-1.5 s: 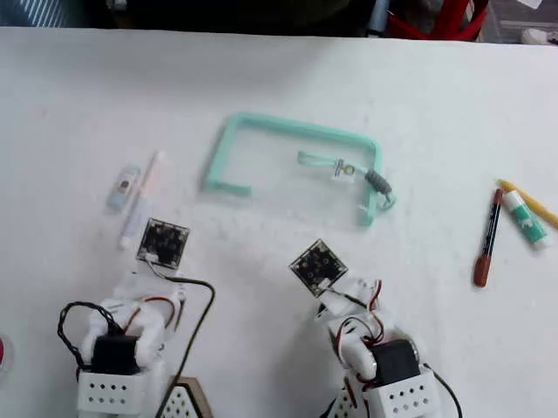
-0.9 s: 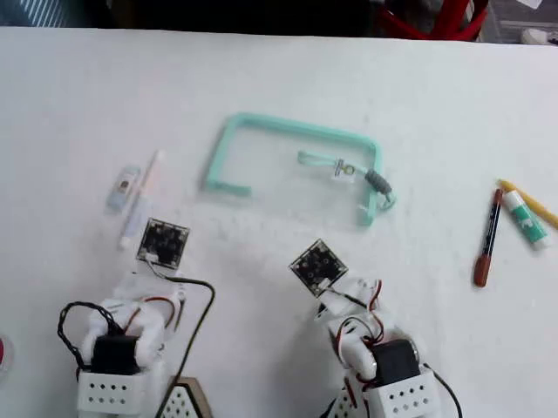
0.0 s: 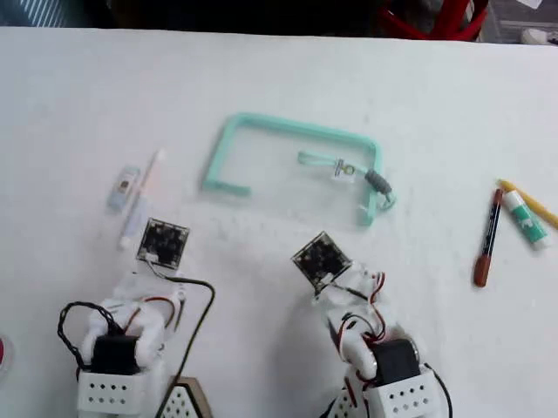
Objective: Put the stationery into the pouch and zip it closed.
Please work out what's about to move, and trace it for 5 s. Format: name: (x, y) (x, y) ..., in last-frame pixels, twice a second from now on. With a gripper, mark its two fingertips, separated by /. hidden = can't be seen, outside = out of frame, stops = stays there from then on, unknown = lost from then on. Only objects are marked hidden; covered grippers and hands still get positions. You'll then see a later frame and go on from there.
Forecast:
clear pouch with teal zipper: (295, 171) (295, 171) (295, 171) (295, 171) (295, 171) (296, 170) (302, 165) (295, 171) (287, 172) (272, 180) (278, 177)
left gripper: (152, 271)/(159, 273) (155, 271)/(162, 273) (158, 271)/(164, 274) (160, 272)/(167, 275) (167, 273)/(173, 279) (167, 273)/(173, 279) (170, 271)/(176, 276) (227, 226)/(242, 240) (259, 211)/(290, 241) (249, 188)/(284, 218) (273, 184)/(306, 215)
right gripper: (332, 286)/(340, 282) (341, 251)/(356, 244) (350, 216)/(372, 207) (359, 181)/(388, 169) (370, 190)/(393, 178) (377, 185)/(388, 179) (391, 159)/(402, 155) (356, 160)/(369, 155) (330, 152)/(345, 145) (297, 151)/(315, 143) (301, 143)/(319, 136)

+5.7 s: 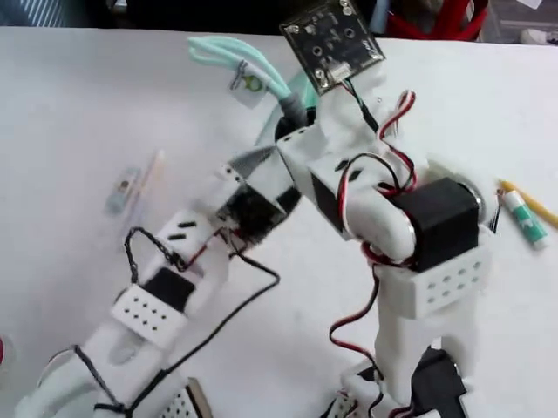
clear pouch with teal zipper: (283, 155) (287, 152) (291, 162) (304, 199) (305, 201) (302, 204) (303, 202) (293, 199) (287, 197) stops
left gripper: (281, 145)/(310, 179) (272, 139)/(300, 168) (276, 156)/(295, 171) (278, 204)/(300, 222) (276, 206)/(298, 222) (275, 207)/(302, 218) (275, 208)/(302, 217) (265, 206)/(293, 214) (258, 204)/(287, 212) stops
right gripper: (284, 119)/(306, 111) (290, 114)/(313, 107) (312, 104)/(336, 98) (348, 100)/(371, 95) (369, 102)/(389, 97) (366, 102)/(386, 97) (372, 96)/(392, 91) (416, 108)/(458, 104) (459, 154)/(505, 154) (484, 219)/(511, 223) (480, 220)/(498, 223)

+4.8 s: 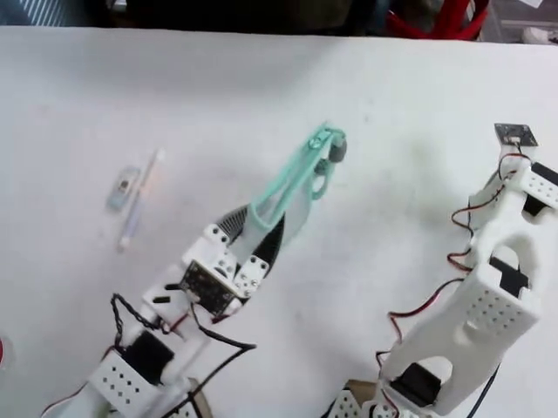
clear pouch with teal zipper: (286, 197) (286, 197) (286, 197) (286, 197) (284, 196) (282, 191) (281, 189) (276, 198) (267, 191) stops
black marker with red cap: hidden (480, 211) (430, 184) (336, 107) (275, 81) (263, 80) (250, 65) (274, 104) (281, 148) hidden hidden
left gripper: (257, 204)/(285, 212) (257, 204)/(285, 212) (257, 204)/(285, 212) (258, 204)/(287, 212) (256, 202)/(286, 213) (251, 200)/(282, 209) (251, 200)/(282, 209) (244, 190)/(280, 212) (230, 189)/(270, 196) stops
right gripper: (482, 226)/(504, 231) (477, 210)/(490, 212) (422, 178)/(434, 176) (325, 111)/(342, 106) (266, 91)/(282, 84) (256, 89)/(271, 82) (244, 74)/(259, 67) (266, 115)/(282, 107) (269, 146)/(290, 142) (269, 129)/(331, 95) (485, 169)/(532, 165)

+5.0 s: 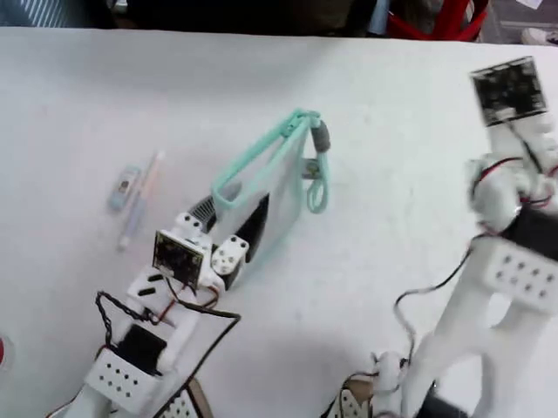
green and white glue stick: hidden (527, 219) hidden hidden hidden (399, 145) (248, 127) (224, 138) (238, 138) (252, 138) hidden
right gripper: (485, 169)/(532, 165) (517, 223)/(548, 218) (518, 226)/(544, 216) (518, 219)/(535, 215) (531, 201)/(548, 199) (391, 159)/(412, 152) (241, 143)/(266, 131) (221, 153)/(245, 141) (234, 157)/(260, 141) (246, 161)/(275, 141) (283, 147)/(324, 122)

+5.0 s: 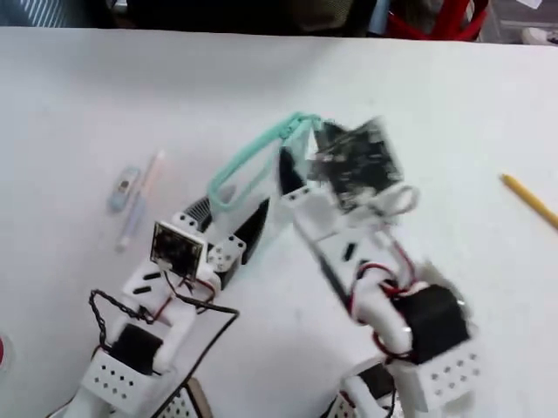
yellow pen: (536, 206) hidden hidden hidden (536, 213) (518, 225) hidden hidden (520, 186) (447, 140) (341, 95)
right gripper: (283, 147)/(324, 122) (509, 185)/(551, 185) (518, 201)/(553, 201) (527, 218)/(556, 217) (535, 235)/(556, 233) (533, 227)/(556, 235) (515, 219)/(541, 227) (518, 211)/(532, 215) (515, 185)/(525, 188) (439, 145)/(454, 143) (330, 112)/(350, 106)

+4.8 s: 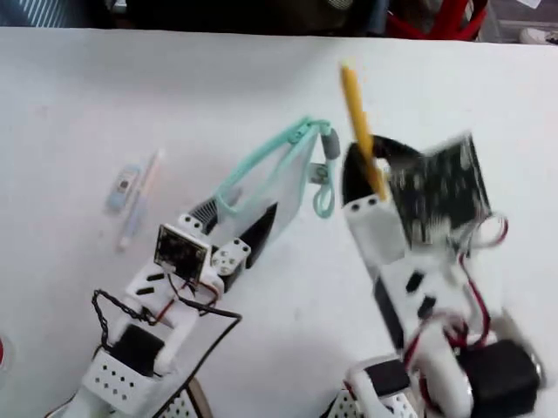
yellow pen: (364, 132) (307, 39) (288, 95) (269, 151) hidden hidden hidden hidden hidden hidden hidden
left gripper: (233, 192)/(277, 202) (233, 192)/(279, 204) (230, 191)/(276, 203) (228, 190)/(273, 201) (228, 190)/(273, 201) (228, 189)/(274, 200) (228, 189)/(275, 199) (151, 193)/(219, 205) (75, 193)/(157, 204) (79, 175)/(132, 179) (101, 181)/(139, 189)
right gripper: (353, 144)/(372, 136) (295, 65)/(316, 61) (274, 110)/(298, 98) (254, 155)/(280, 135) (260, 146)/(290, 131) (273, 124)/(308, 117) (284, 112)/(314, 111) (287, 117)/(306, 115) (289, 118)/(304, 117) stops

